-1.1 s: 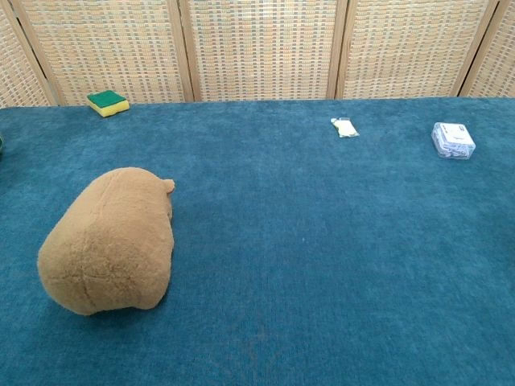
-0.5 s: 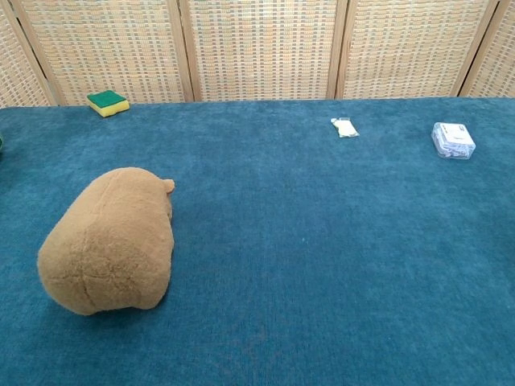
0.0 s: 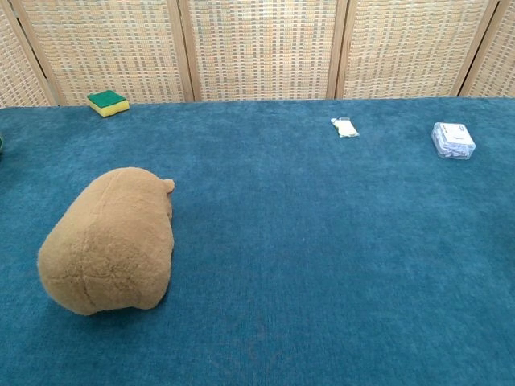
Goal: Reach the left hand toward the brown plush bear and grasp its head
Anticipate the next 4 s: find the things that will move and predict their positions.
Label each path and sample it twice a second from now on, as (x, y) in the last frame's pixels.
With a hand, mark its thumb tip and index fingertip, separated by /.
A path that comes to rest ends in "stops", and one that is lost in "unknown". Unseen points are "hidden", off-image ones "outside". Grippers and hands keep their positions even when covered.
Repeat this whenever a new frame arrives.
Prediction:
left robot hand: outside outside outside (19, 156)/(40, 140) (50, 173)/(64, 161) (76, 182)/(86, 173) (91, 187)/(98, 178) (96, 188)/(102, 179) (99, 190)/(105, 179)

